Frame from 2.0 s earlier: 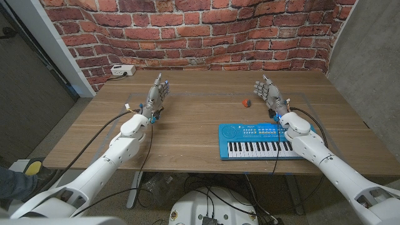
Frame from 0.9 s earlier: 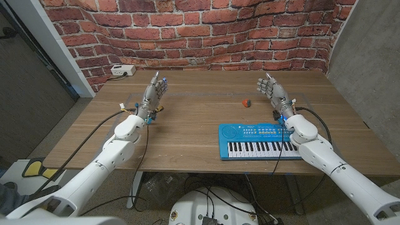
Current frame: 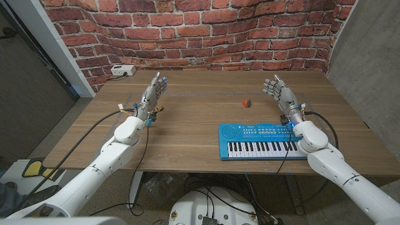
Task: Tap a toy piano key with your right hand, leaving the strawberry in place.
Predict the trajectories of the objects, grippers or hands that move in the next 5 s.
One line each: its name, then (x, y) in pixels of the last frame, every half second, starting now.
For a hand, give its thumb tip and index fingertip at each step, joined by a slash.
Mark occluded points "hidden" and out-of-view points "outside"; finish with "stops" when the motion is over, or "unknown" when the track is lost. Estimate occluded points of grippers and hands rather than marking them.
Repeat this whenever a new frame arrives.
left robot hand: (159, 72)/(164, 78) (159, 73)/(166, 79) (159, 73)/(166, 79) (161, 73)/(168, 79) (163, 73)/(169, 79) (164, 74)/(170, 79) (166, 73)/(172, 78) (169, 72)/(174, 78) (171, 72)/(176, 78) (174, 73)/(178, 78) (174, 72)/(179, 77)
right robot hand: (275, 75)/(266, 80) (281, 77)/(270, 82) (284, 79)/(273, 84) (287, 83)/(276, 87) (291, 86)/(278, 91) (294, 89)/(281, 93) (299, 94)/(285, 97) (302, 97)/(286, 102) (305, 102)/(289, 106) (310, 106)/(292, 109) (313, 114)/(295, 115)

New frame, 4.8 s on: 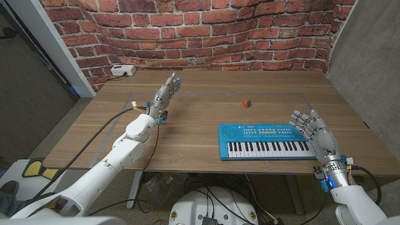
left robot hand: (174, 73)/(179, 78) (174, 70)/(179, 75) (179, 67)/(182, 72) (182, 67)/(186, 73) (185, 66)/(188, 72) (187, 64)/(190, 70) (187, 63)/(190, 69) (186, 62)/(189, 67) (185, 62)/(189, 67) stops
right robot hand: (312, 111)/(294, 112) (315, 119)/(296, 119) (319, 128)/(299, 126) (321, 134)/(302, 131) (316, 136)/(307, 130) (310, 139)/(310, 131) (301, 141)/(309, 131) (293, 143)/(307, 130) (288, 146)/(305, 131) (285, 150)/(301, 133) (283, 153)/(298, 137)

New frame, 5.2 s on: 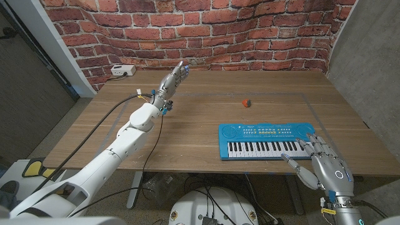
right robot hand: (282, 155)/(296, 139) (282, 157)/(293, 146) (281, 159)/(292, 149) (282, 160)/(292, 152) (282, 161)/(292, 155) stops

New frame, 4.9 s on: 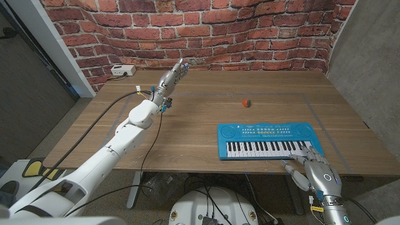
right robot hand: (281, 161)/(289, 155) (282, 156)/(291, 151) (283, 149)/(292, 142) (284, 140)/(296, 130) (289, 129)/(299, 120) (291, 115)/(298, 108) (292, 101)/(298, 96) (292, 87)/(295, 84) (288, 77)/(288, 74) (286, 70)/(284, 70) (284, 65)/(278, 67)

